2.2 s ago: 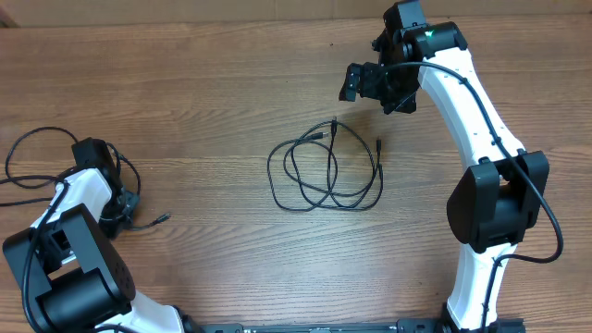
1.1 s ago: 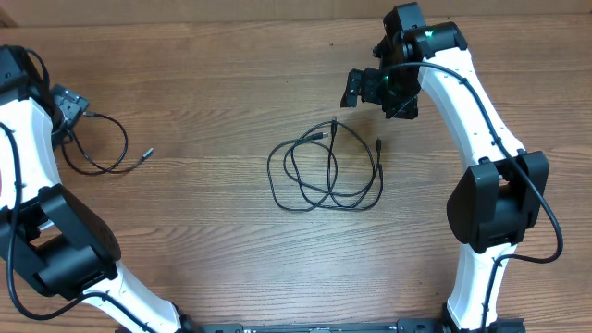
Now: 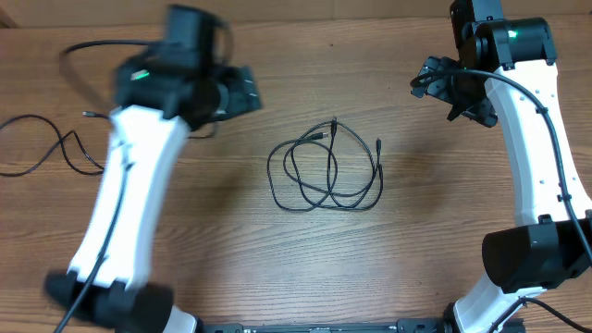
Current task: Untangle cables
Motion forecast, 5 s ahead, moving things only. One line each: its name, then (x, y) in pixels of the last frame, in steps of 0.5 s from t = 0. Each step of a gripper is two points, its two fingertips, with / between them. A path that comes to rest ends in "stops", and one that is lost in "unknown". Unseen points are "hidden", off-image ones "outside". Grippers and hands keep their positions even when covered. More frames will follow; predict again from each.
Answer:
short black cable: (324, 172) (324, 172) (325, 172) (315, 147) (300, 106) (291, 91) (263, 83) (240, 80) (190, 96) (149, 109) (172, 85)
long black USB cable: (331, 172) (331, 172) (332, 172) (331, 168) (318, 155) (308, 148) (354, 138) (449, 134) (499, 154) (506, 182) (476, 175)
robot's left gripper: (214, 112)/(255, 97) (262, 155)/(288, 151) (263, 167)/(280, 165) (263, 114)/(263, 114) outside outside outside outside (10, 6)/(10, 6) outside outside
robot's right gripper: (424, 95)/(472, 115) (423, 88)/(471, 107) (423, 87)/(471, 106) (415, 87)/(462, 107) (370, 96)/(410, 114) (297, 134)/(323, 137) (361, 141)/(361, 141) (550, 89)/(550, 89) outside (529, 113)/(530, 114) (448, 134)/(455, 138)

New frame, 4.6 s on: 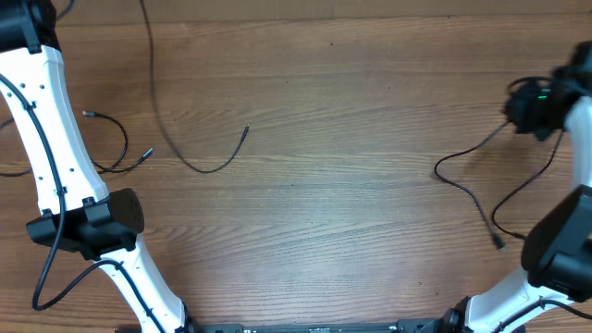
short black cable: (168, 102) (173, 81) (191, 91) (195, 97) (197, 102) stops
long black USB cable: (501, 183) (470, 173) (470, 173) (470, 173) (470, 173) (482, 167) (459, 162) (406, 160) (385, 159) stops
robot's left gripper: outside outside (174, 58)/(175, 58) (143, 90)/(161, 87) (193, 90)/(231, 73) (247, 81)/(289, 74) (210, 84)/(251, 72) (232, 82)/(271, 64) (317, 127)/(363, 115) (339, 171)/(371, 147) (334, 192)/(358, 168)
robot's right gripper: (502, 112)/(505, 115) (441, 134)/(448, 140) (430, 131)/(440, 138) (429, 130)/(442, 139) (441, 127)/(468, 141) (431, 151)/(461, 161) (390, 155)/(390, 155) (364, 126)/(402, 140) (437, 98)/(478, 121) (446, 99)/(487, 123) (446, 100)/(487, 125)

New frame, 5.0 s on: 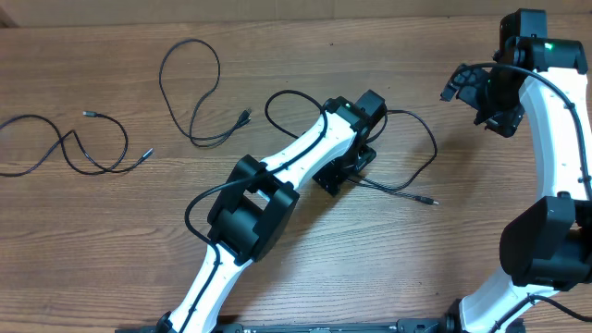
long black USB cable: (385, 159) (341, 159) (252, 167) (143, 183) (88, 199) (147, 190) (169, 215) (171, 222) (171, 222) (175, 209) (180, 187)
robot's left gripper: (334, 192)/(358, 168) (315, 190)/(315, 190) (173, 110)/(174, 109) (91, 106)/(91, 106) (3, 156)/(4, 156) (108, 150)/(108, 150) (140, 221)/(126, 183) (124, 228)/(136, 178) (154, 286)/(163, 252) (154, 288)/(155, 287) (183, 224)/(183, 224)

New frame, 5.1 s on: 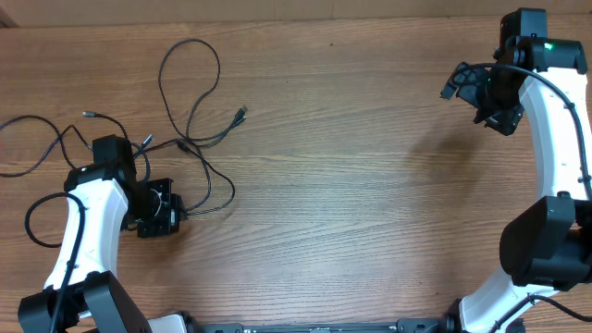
robot's left gripper: (185, 218)/(185, 218) (168, 223)/(160, 207) (140, 180)/(164, 141) (181, 163)/(229, 146) (151, 186)/(200, 161) (133, 202)/(179, 174) (144, 205)/(190, 193) (158, 197)/(203, 189) (162, 196)/(211, 195) stops
robot's right gripper: (446, 97)/(487, 122) (446, 96)/(487, 121) (446, 94)/(487, 119) (446, 94)/(487, 119) (446, 94)/(487, 119) (446, 94)/(487, 119) (446, 94)/(487, 119) (446, 94)/(487, 119) (446, 94)/(487, 119) (446, 94)/(487, 119) (448, 75)/(488, 100)

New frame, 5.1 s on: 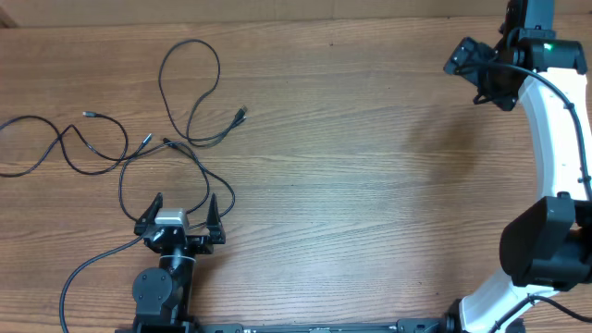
robot's right gripper: (450, 64)/(490, 89) (474, 48)/(516, 75) (450, 173)/(492, 184) (476, 177)/(524, 173) (447, 175)/(489, 176) (433, 182)/(472, 186) (431, 185)/(480, 184) stops

